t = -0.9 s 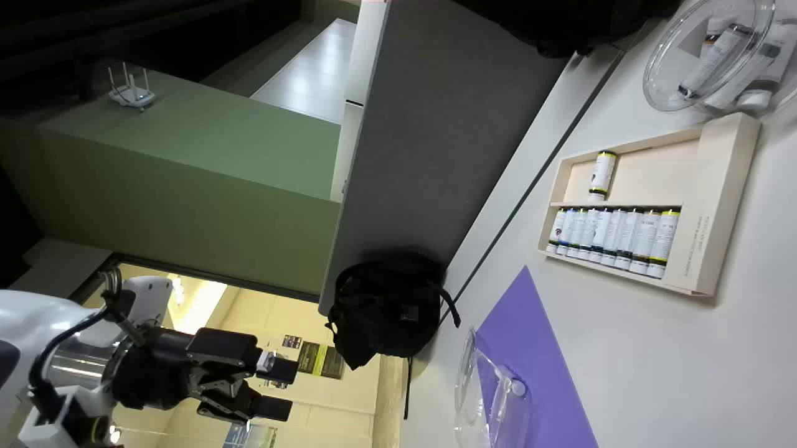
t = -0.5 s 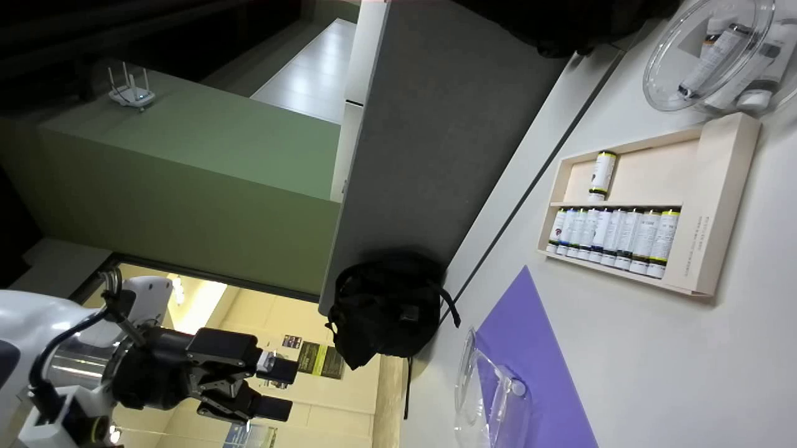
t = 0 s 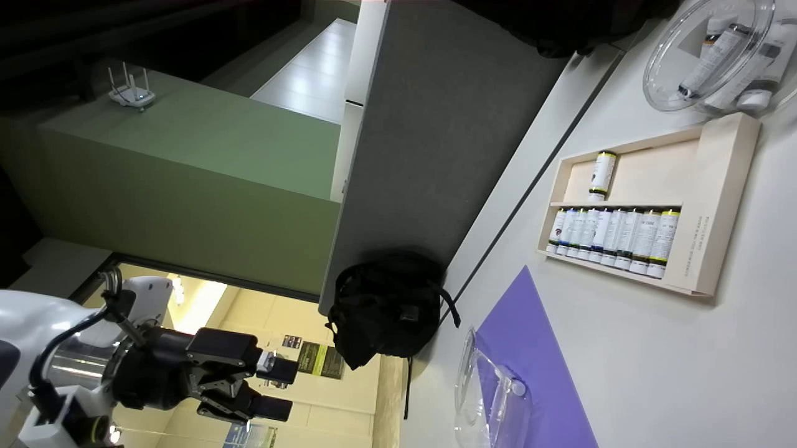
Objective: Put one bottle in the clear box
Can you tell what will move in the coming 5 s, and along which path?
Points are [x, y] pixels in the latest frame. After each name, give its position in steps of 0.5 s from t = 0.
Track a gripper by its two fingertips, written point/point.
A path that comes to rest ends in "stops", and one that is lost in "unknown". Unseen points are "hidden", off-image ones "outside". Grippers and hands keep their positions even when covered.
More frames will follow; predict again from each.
gripper: [295, 371]/[289, 408] [295, 371]/[289, 408] [295, 371]/[289, 408] [295, 371]/[289, 408] [295, 371]/[289, 408] [295, 371]/[289, 408] [295, 358]/[290, 392] [341, 234]/[331, 266] [370, 204]/[356, 236] [410, 149]/[387, 185] [524, 72]/[482, 110]

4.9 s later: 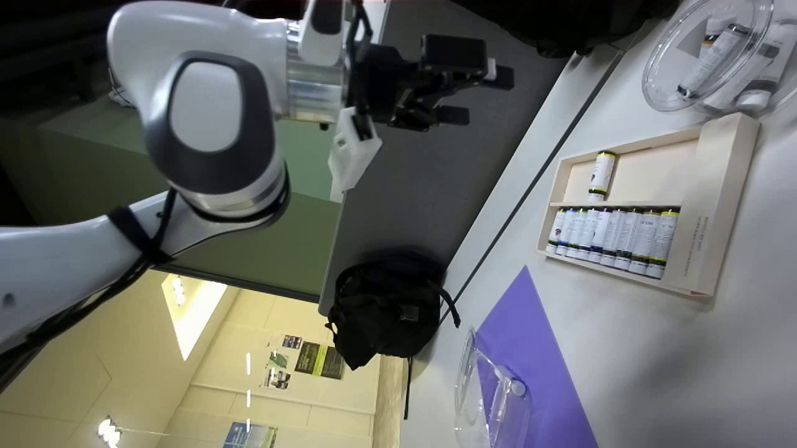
white paint tube with yellow bands: [603, 177] [603, 177] [603, 177] [603, 177] [602, 177] [601, 177] [600, 178] [554, 169] [513, 196] [478, 283] [450, 360]
gripper: [512, 78]/[471, 115] [544, 61]/[502, 96] [547, 101]/[507, 127] [575, 161]/[532, 175] [614, 154]/[565, 168] [628, 164]/[586, 175] [610, 170]/[595, 174] [575, 155]/[562, 159] [515, 183]/[506, 190] [483, 274]/[475, 280] [447, 355]/[441, 362]

